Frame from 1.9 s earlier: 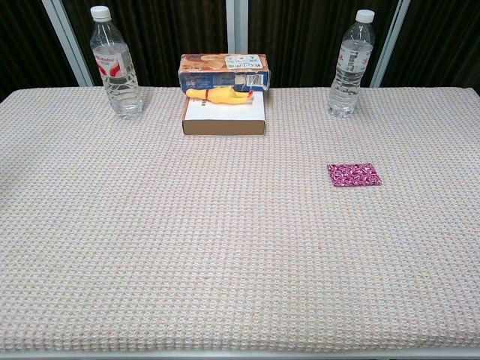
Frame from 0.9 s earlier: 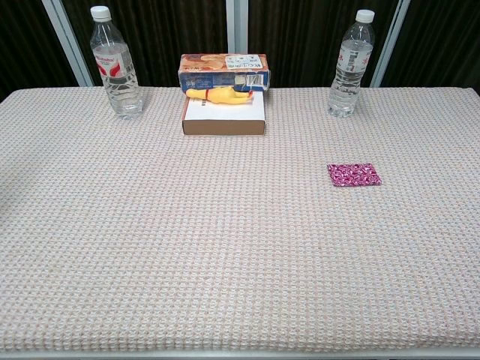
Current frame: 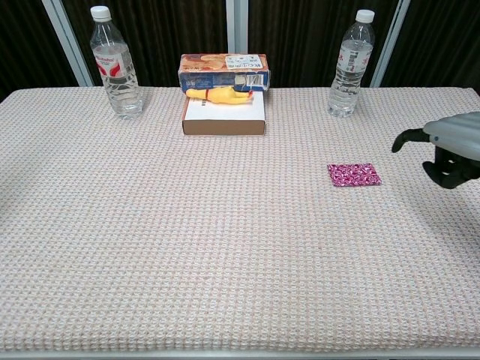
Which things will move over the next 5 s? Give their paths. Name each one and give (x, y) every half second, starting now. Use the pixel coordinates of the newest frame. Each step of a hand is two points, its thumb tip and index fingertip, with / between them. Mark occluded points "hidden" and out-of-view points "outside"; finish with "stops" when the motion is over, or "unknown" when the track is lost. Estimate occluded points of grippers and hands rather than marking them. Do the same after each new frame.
magenta patterned playing card: (354, 175) (354, 175) (354, 175) (355, 175) (359, 175) (361, 175) (375, 179) (384, 181) (385, 181) (385, 181) (390, 180)
right robot hand: (425, 165)/(395, 150) (385, 175)/(361, 164) (374, 184)/(351, 173) (382, 183)/(360, 174) (386, 178)/(366, 172) (377, 182)/(357, 175) (391, 179)/(373, 178) (408, 178)/(392, 180) (386, 178)/(370, 178) (373, 178)/(357, 177) (379, 180)/(363, 179)

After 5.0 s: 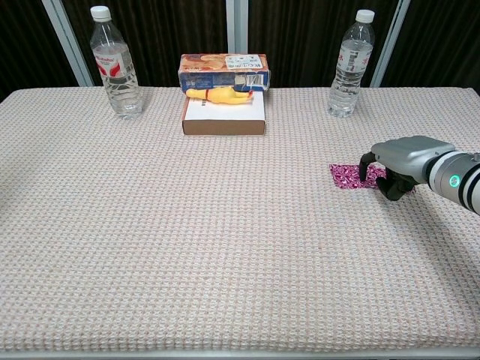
magenta patterned playing card: (390, 180) (407, 180) (410, 180) (412, 180) (412, 180) (412, 180) (412, 180) (412, 180) (412, 180) hidden (412, 180)
magenta patterned playing card: (358, 176) (358, 176) (358, 176) (357, 176) (356, 175) (357, 176) (358, 177) (364, 183) (366, 191) (369, 201) (366, 205)
right robot hand: (379, 180)/(363, 179) (397, 179)/(379, 178) (405, 179)/(388, 178) (395, 178)/(379, 169) (378, 170)/(363, 158) (372, 168)/(358, 167) (375, 169)/(360, 173) (382, 176)/(366, 179) (386, 186)/(369, 188) (387, 196)/(370, 198) (385, 182)/(367, 186)

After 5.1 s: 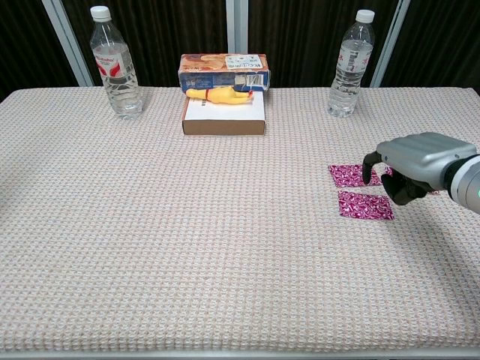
magenta patterned playing card: (355, 175) (355, 175) (355, 175) (355, 175) (355, 175) (355, 175) (355, 175) (355, 176) (355, 173) (368, 157) (415, 148)
right robot hand: (384, 178)/(366, 182) (369, 170)/(348, 136) (359, 181)/(346, 148) (362, 182)/(346, 149) (364, 188)/(346, 156) (365, 190)/(347, 158) (366, 190)/(349, 161) (367, 189)/(351, 163) (367, 185)/(351, 160) (379, 170)/(366, 144) (430, 162)/(417, 136)

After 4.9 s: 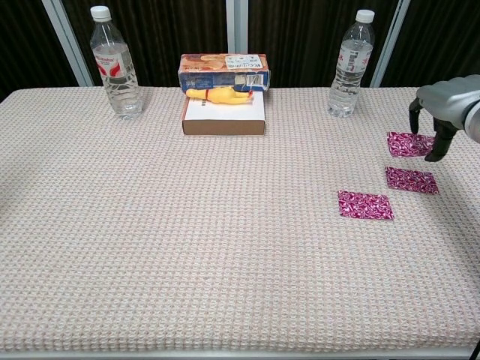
magenta patterned playing card: (413, 145) (425, 160) (421, 173) (418, 175) (415, 175) (413, 176) (413, 177) (414, 179) (413, 181) (413, 181) hidden
right robot hand: (427, 159)/(415, 133) (439, 176)/(427, 150) (437, 187)/(424, 160) (432, 189)/(420, 163) (428, 190)/(418, 165) (426, 191)/(416, 166) (428, 192)/(416, 166) (427, 193)/(415, 165) (420, 191)/(407, 160) (402, 199)/(384, 164) (384, 216)/(365, 180)

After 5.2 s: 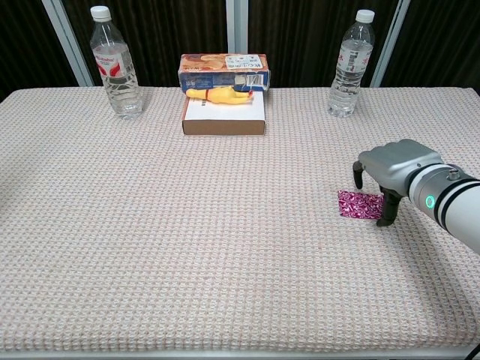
magenta patterned playing card: (365, 205) (365, 205) (365, 205) (367, 203) (387, 178) (414, 166) (415, 170) (413, 175) (412, 177) (412, 179) (413, 181)
right robot hand: (379, 223)/(359, 187) (373, 221)/(355, 186) (373, 223)/(355, 191) (376, 219)/(359, 188) (396, 193)/(382, 163) (424, 180)/(412, 152) (425, 183)/(413, 156) (420, 188)/(408, 161) (421, 189)/(407, 163) (421, 191)/(404, 164) (419, 193)/(403, 164)

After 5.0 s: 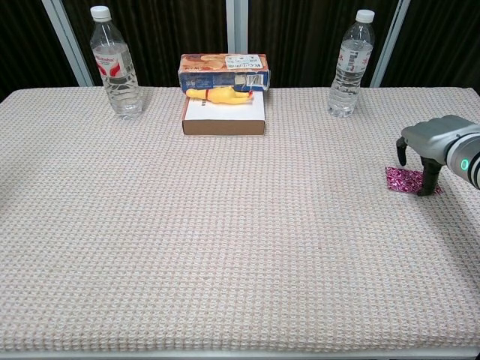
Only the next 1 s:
right robot hand: (419, 193)/(403, 164) (413, 163)/(399, 131) outside

